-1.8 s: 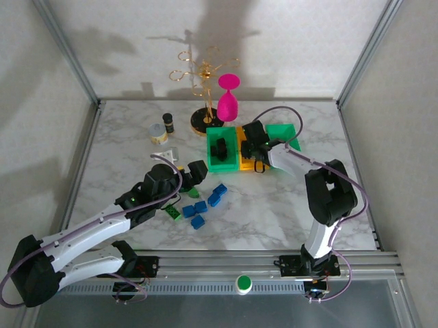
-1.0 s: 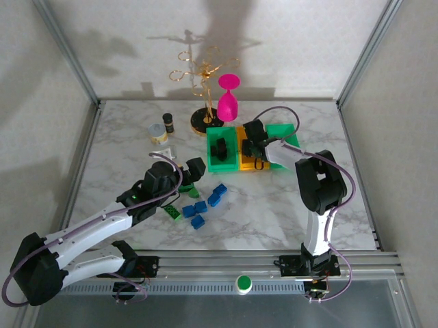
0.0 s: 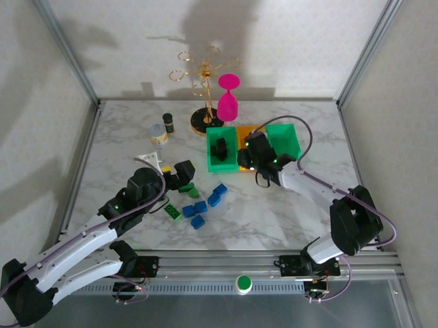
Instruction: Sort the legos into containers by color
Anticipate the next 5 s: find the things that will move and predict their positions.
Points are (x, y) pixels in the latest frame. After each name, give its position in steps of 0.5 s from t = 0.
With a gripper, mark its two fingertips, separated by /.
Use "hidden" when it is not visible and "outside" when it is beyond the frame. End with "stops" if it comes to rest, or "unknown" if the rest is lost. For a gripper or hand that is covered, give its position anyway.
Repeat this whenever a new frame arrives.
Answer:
robot's left gripper: (171, 167)/(190, 161) (164, 182)/(183, 176) (161, 185)/(180, 179) (161, 186)/(180, 180) (163, 186)/(182, 180) (164, 187)/(183, 181) (169, 182)/(188, 177) (178, 172)/(196, 166) (177, 167)/(196, 161) stops
robot's right gripper: (242, 156)/(253, 157) (217, 187)/(231, 187) (207, 195)/(223, 197) (220, 200)/(234, 202) (218, 202)/(230, 203) (220, 202)/(228, 203) (234, 186)/(242, 188) (247, 149)/(254, 150) (247, 143)/(254, 143) (246, 142)/(254, 142) (247, 135)/(257, 135)

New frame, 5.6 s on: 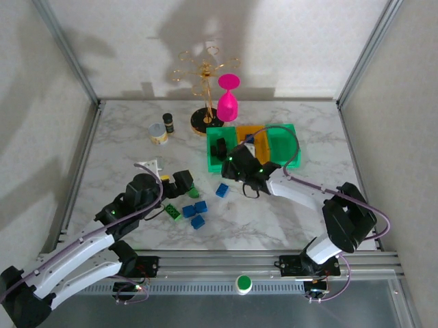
blue lego brick: (222, 190) hidden hidden hidden hidden hidden hidden hidden hidden hidden (249, 146)
robot's left gripper: (169, 176)/(188, 172) (165, 186)/(185, 181) (165, 187)/(184, 182) (167, 188)/(186, 182) (168, 188)/(186, 182) (169, 188)/(188, 182) (179, 176)/(198, 171) (185, 169)/(204, 163) (186, 168)/(205, 163) (187, 163)/(206, 158) (175, 170)/(194, 165)
robot's right gripper: (227, 168)/(243, 171) (216, 187)/(233, 190) (220, 189)/(234, 191) (223, 191)/(236, 191) (224, 191)/(233, 190) (224, 188)/(231, 187) (243, 162)/(250, 162) (246, 147)/(253, 147) (246, 148)/(254, 147) (247, 138)/(256, 138) (228, 171)/(239, 170)

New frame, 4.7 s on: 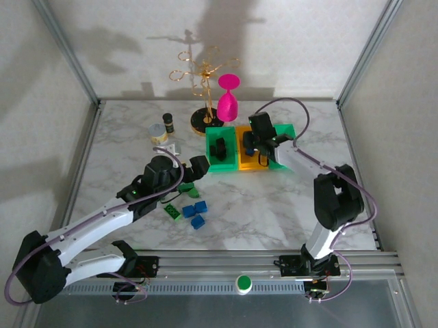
robot's left gripper: (186, 163)/(205, 158) (171, 175)/(190, 170) (154, 189)/(174, 181) (151, 190)/(170, 181) (151, 190)/(170, 181) (152, 189)/(171, 181) (152, 189)/(171, 181) (153, 189)/(173, 180) (169, 181)/(188, 174) (178, 172)/(197, 166) (179, 170)/(198, 164)
robot's right gripper: (248, 139)/(257, 139) (220, 181)/(233, 180) (199, 206)/(215, 203) (194, 206)/(211, 203) (198, 206)/(212, 203) (197, 205)/(213, 202) (200, 206)/(211, 203) (203, 202)/(213, 200) (239, 166)/(249, 168) (247, 140)/(256, 141) (245, 137)/(255, 139)

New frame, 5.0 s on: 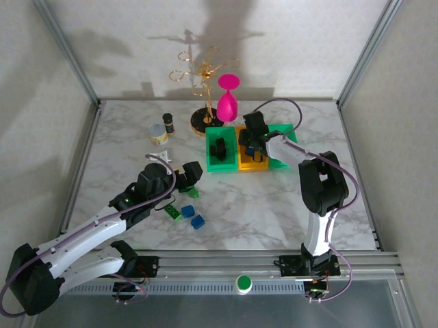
robot's left gripper: (179, 169)/(198, 164) (177, 167)/(196, 161) (167, 175)/(186, 169) (157, 189)/(175, 180) (149, 194)/(168, 184) (148, 195)/(167, 184) (149, 194)/(167, 183) (159, 185)/(178, 176) (175, 175)/(194, 169) (181, 172)/(201, 167) (181, 171)/(201, 167)
robot's right gripper: (244, 137)/(255, 138) (245, 132)/(258, 134) (227, 174)/(243, 174) (203, 211)/(220, 208) (190, 222)/(207, 216) (193, 224)/(205, 218) (196, 220)/(205, 216) (225, 180)/(236, 179) (250, 147)/(261, 149) (248, 140)/(257, 142) (245, 140)/(257, 142)

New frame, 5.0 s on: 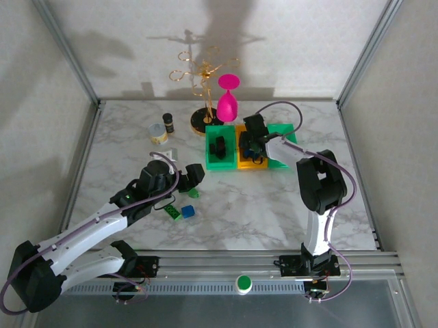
robot's left gripper: (181, 171)/(201, 167) (180, 167)/(200, 163) (168, 172)/(187, 166) (150, 186)/(169, 177) (143, 190)/(162, 179) (142, 191)/(160, 179) (142, 191)/(161, 180) (143, 191)/(161, 179) (151, 188)/(170, 177) (177, 176)/(196, 171) (182, 173)/(202, 169)
robot's right gripper: (245, 140)/(257, 142) (246, 129)/(260, 132) (221, 162)/(236, 162) (194, 204)/(210, 200) (181, 210)/(197, 205) (183, 211)/(198, 207) (184, 211)/(197, 207) (188, 211)/(199, 208) (210, 187)/(222, 186) (248, 156)/(259, 158) (247, 150)/(258, 152)

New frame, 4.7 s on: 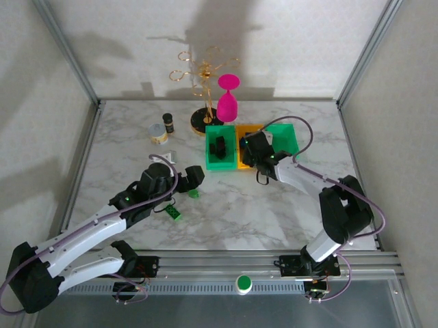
robot's left gripper: (181, 174)/(201, 169) (182, 173)/(202, 169) (182, 172)/(202, 168) (178, 169)/(198, 165) (160, 178)/(180, 171) (152, 185)/(171, 176) (151, 187)/(170, 178) (150, 187)/(170, 177) (151, 187)/(171, 178) (172, 182)/(191, 175) (200, 175)/(220, 174)
robot's right gripper: (249, 155)/(260, 157) (247, 147)/(257, 149) (245, 145)/(257, 147) (237, 141)/(253, 142) (206, 188)/(221, 183) (191, 196)/(204, 189) (187, 194)/(197, 187) (189, 193)/(196, 189) (197, 192)/(203, 189) (240, 164)/(248, 164) (280, 148)/(287, 150)

